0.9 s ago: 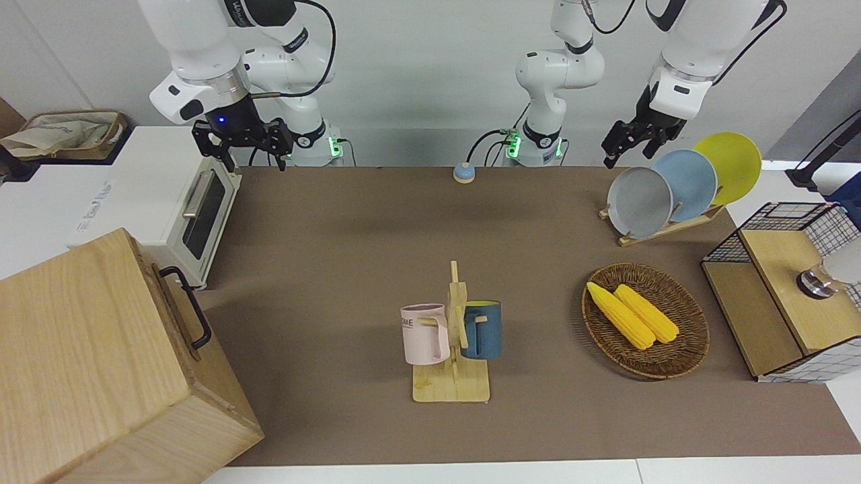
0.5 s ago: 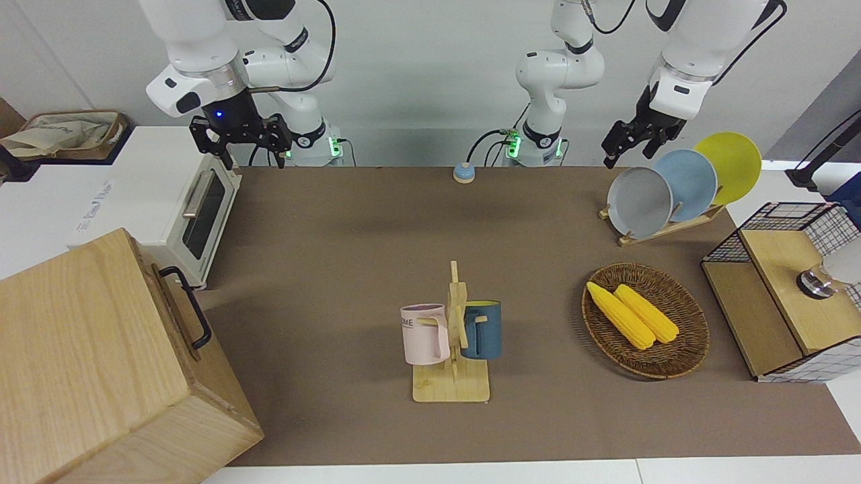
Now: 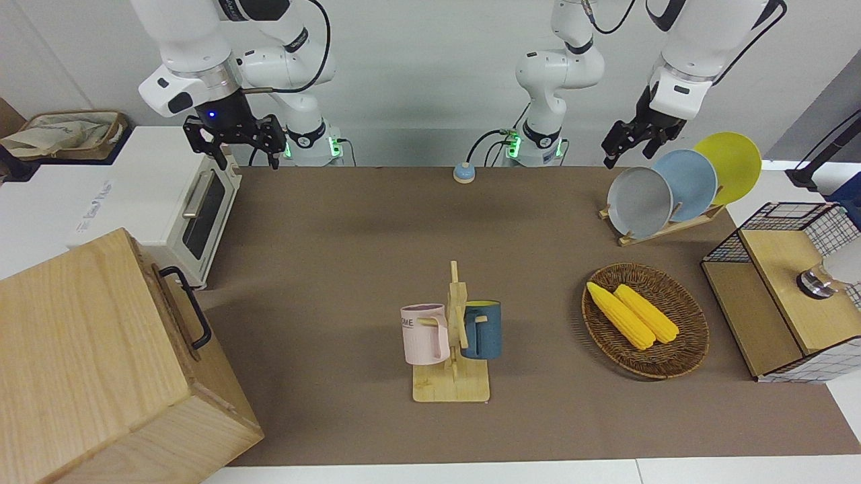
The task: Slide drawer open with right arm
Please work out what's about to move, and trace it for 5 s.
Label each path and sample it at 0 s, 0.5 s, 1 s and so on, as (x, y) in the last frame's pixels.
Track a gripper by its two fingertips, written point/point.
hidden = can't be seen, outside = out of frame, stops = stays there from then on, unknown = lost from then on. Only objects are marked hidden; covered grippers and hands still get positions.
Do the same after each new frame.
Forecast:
wooden drawer with black handle: (102, 366) (102, 366) (102, 366) (102, 366) (102, 366) (102, 366) (103, 365) (104, 365) (105, 364) (138, 345) (178, 324)
small green box: hidden hidden hidden hidden hidden hidden hidden hidden hidden (168, 312) (207, 291)
robot's right gripper: (228, 167)/(276, 166) (229, 171)/(280, 179) (234, 195)/(280, 212) (222, 222)/(260, 243) (216, 250)/(248, 272) (186, 280)/(216, 299) (179, 294)/(207, 311) (171, 310)/(188, 319) (182, 315)/(189, 319) (216, 296)/(222, 299) (259, 273)/(264, 276)

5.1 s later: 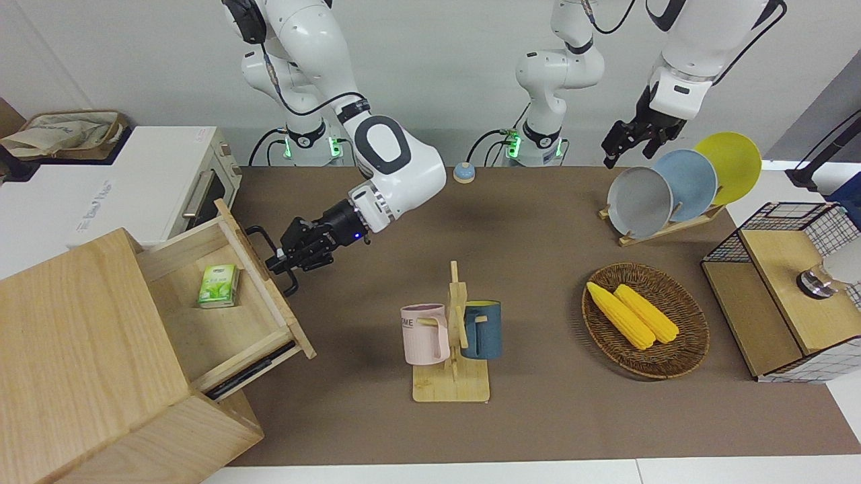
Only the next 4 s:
wooden drawer with black handle: (188, 319) (218, 302) (238, 292) stops
small green box: (218, 285) (249, 268) (269, 257) stops
robot's right gripper: (268, 267)/(273, 271) (299, 249)/(303, 253) (319, 236)/(322, 240) (318, 223)/(328, 236) (329, 203)/(347, 228) (354, 189)/(370, 213) (343, 177)/(373, 197) (300, 153)/(348, 164) (257, 142)/(303, 150)

